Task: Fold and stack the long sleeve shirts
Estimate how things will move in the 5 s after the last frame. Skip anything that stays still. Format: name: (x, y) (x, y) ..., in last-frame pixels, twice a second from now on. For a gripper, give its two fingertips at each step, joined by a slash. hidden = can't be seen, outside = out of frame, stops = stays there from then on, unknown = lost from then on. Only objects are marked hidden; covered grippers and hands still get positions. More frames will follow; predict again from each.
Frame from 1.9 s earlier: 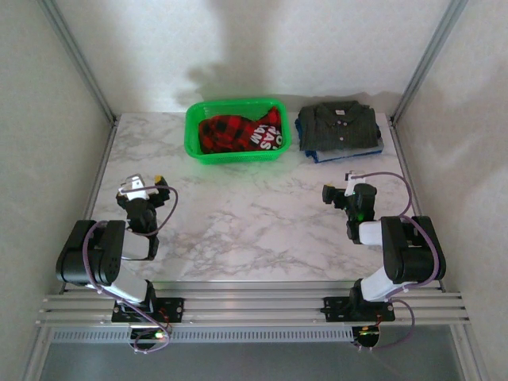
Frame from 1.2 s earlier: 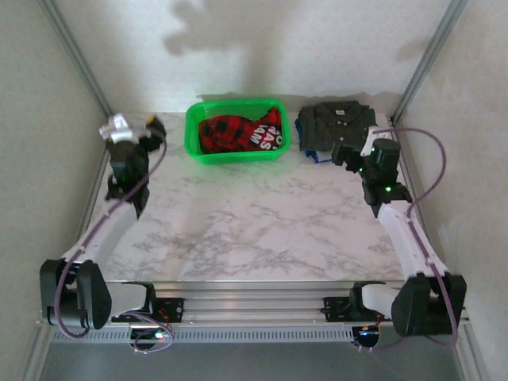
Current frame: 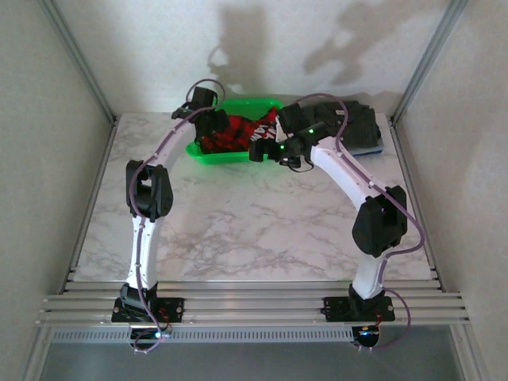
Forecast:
red and black plaid shirt: (241, 133) (239, 128) (206, 70) (248, 171) (265, 229) stops
green plastic basket: (237, 131) (237, 131) (237, 131) (237, 131) (237, 131) (238, 131) (218, 136) (169, 150) (136, 158) (126, 160) (121, 160)
robot's left gripper: (205, 132)/(224, 123) (222, 126)/(223, 126) outside (282, 75)/(282, 75) (247, 156)/(263, 153) (182, 133)/(206, 124) (190, 145)/(194, 143) (138, 190)/(140, 187) (118, 206)/(118, 202) (124, 198)/(131, 170) (167, 224)/(182, 200)
robot's right gripper: (254, 157)/(280, 162) (268, 168)/(294, 175) (283, 169)/(308, 180) (287, 160)/(309, 174) (288, 171)/(310, 184) (312, 183)/(339, 190) (320, 197)/(348, 206) (309, 231)/(340, 232) (281, 274)/(305, 262) (270, 279)/(293, 262) (268, 271)/(290, 255)

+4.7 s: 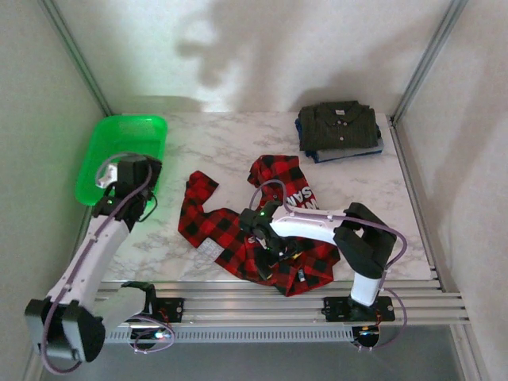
red and black plaid shirt: (267, 229) (267, 229) (269, 225) (254, 210) (227, 189) (218, 180) (232, 184) (241, 187) (241, 186) (241, 181) (244, 180)
robot's left gripper: (140, 192)/(150, 164) (175, 241)/(192, 220) (189, 229)/(189, 229) (174, 125)/(174, 124) (178, 140)/(178, 140) (167, 145)/(167, 145) (177, 152)/(177, 152) (185, 155)/(185, 155) (171, 155)/(171, 154) (165, 156)/(165, 155) (132, 80)/(132, 80)
robot's right gripper: (270, 274)/(292, 258) (268, 271)/(287, 257) (272, 261)/(277, 258) (252, 226)/(252, 226) (228, 234)/(246, 225) (203, 226)/(220, 216) (257, 225)/(274, 219) (222, 230)/(240, 217) (202, 247)/(216, 232) (211, 237)/(214, 233) (198, 197)/(198, 197)

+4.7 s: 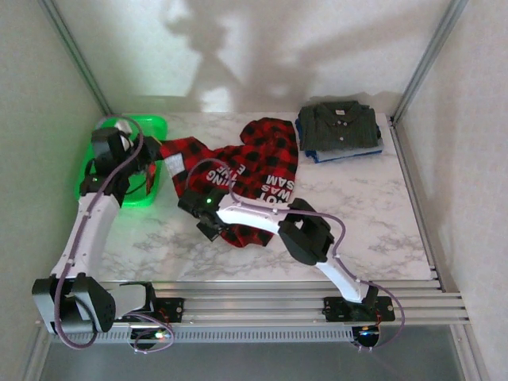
red and black plaid shirt: (241, 179) (246, 182) (250, 185) (256, 188) (269, 192) (276, 194) (276, 193) (273, 189) (265, 183) (269, 185) (270, 186)
robot's left gripper: (157, 142)/(157, 142) (94, 23)/(94, 22) outside (293, 103)/(307, 96) (207, 102)/(235, 93) (198, 177)/(220, 174) (217, 173)/(233, 172) (217, 152)/(218, 152) (194, 137)/(208, 129) (193, 181)/(213, 171) (200, 217)/(215, 208)
robot's right gripper: (218, 226)/(218, 226) (166, 160)/(166, 160) (221, 144)/(221, 144) (327, 183)/(327, 183) (345, 182)/(362, 194) (323, 240)/(337, 254) (320, 232)/(333, 246) (337, 225)/(337, 225) (348, 186)/(359, 193) (307, 219)/(323, 229) (283, 227)/(297, 235)

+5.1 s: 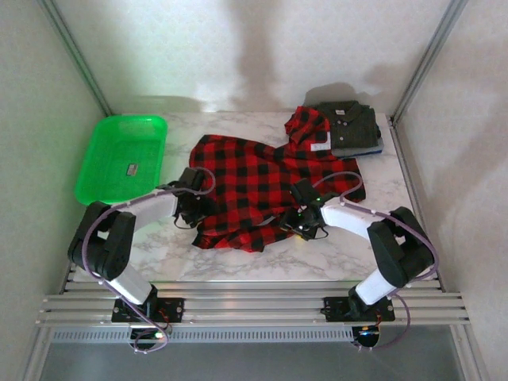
red and black plaid shirt: (270, 186) (268, 184) (269, 192) (269, 196) (268, 196) (268, 196) (269, 198) (269, 198) (271, 199) (276, 201) (277, 202)
robot's left gripper: (202, 219)/(214, 212) (190, 210)/(191, 210) (171, 216)/(181, 210) (214, 222)/(234, 214) (224, 259)/(246, 257) (236, 263)/(241, 263) (243, 269)/(250, 268) (211, 239)/(231, 229) (199, 222)/(219, 213) (191, 216)/(210, 205) (187, 219)/(206, 206)
robot's right gripper: (285, 228)/(296, 234) (308, 230)/(308, 230) (314, 256)/(314, 256) (308, 250)/(317, 253) (309, 233)/(333, 240) (324, 226)/(347, 238) (325, 230)/(341, 242) (303, 233)/(320, 240) (327, 244)/(327, 244) (341, 264)/(341, 264) (343, 259)/(343, 259)

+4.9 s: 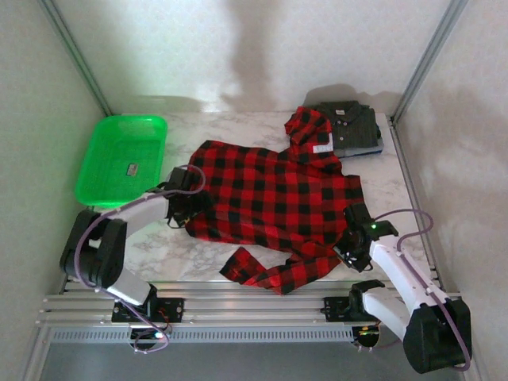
red and black plaid shirt: (277, 202) (275, 202) (275, 201) (276, 196) (276, 193) (276, 192) (275, 191) (276, 195) stops
robot's left gripper: (190, 216)/(209, 204) (182, 241)/(198, 230) (191, 245)/(192, 245) (192, 207)/(192, 206) (185, 206)/(186, 206) (189, 201)/(189, 201) (187, 199)/(188, 199) (179, 217)/(187, 213) (186, 247)/(202, 233) (199, 239)/(205, 232) (195, 213)/(196, 213)
robot's right gripper: (343, 259)/(343, 259) (340, 258)/(340, 258) (336, 250)/(336, 250) (335, 224)/(335, 224) (339, 220)/(339, 220) (341, 215)/(341, 215) (341, 214)/(341, 214) (349, 221)/(349, 221) (351, 234)/(351, 234) (351, 237)/(351, 237) (350, 228)/(350, 228)

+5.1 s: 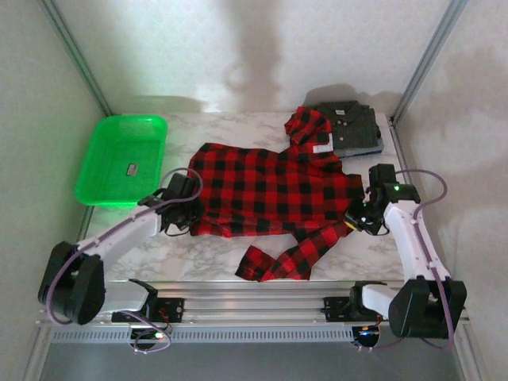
red and black plaid shirt: (279, 195) (279, 194) (279, 194) (279, 194) (279, 194) (280, 192) (281, 187) (282, 184) (280, 179) (277, 182) (275, 183)
robot's left gripper: (197, 212)/(198, 212) (201, 203)/(203, 202) (190, 190)/(212, 175) (193, 239)/(213, 224) (195, 225)/(205, 217) (189, 213)/(195, 209) (182, 208)/(202, 193) (214, 204)/(236, 194) (220, 215)/(241, 205) (210, 227)/(232, 215) (208, 220)/(230, 208)
robot's right gripper: (349, 223)/(349, 223) (347, 217)/(347, 217) (344, 194)/(365, 206) (286, 261)/(309, 258) (262, 272)/(281, 260) (265, 262)/(267, 261) (275, 199)/(275, 199) (302, 134)/(302, 134) (293, 108)/(293, 108) (299, 124)/(306, 124) (341, 187)/(361, 193)

